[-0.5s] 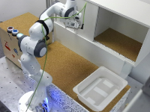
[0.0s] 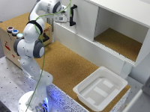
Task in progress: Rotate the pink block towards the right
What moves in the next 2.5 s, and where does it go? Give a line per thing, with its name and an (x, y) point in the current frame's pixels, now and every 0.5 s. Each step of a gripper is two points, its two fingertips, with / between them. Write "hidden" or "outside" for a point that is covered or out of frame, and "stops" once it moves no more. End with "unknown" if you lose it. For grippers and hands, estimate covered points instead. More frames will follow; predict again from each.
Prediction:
gripper: (60, 21)/(52, 21) (46, 17)/(37, 19) (41, 17)/(35, 21) (40, 19)/(35, 23) (42, 21)/(37, 25) (42, 22)/(37, 26)

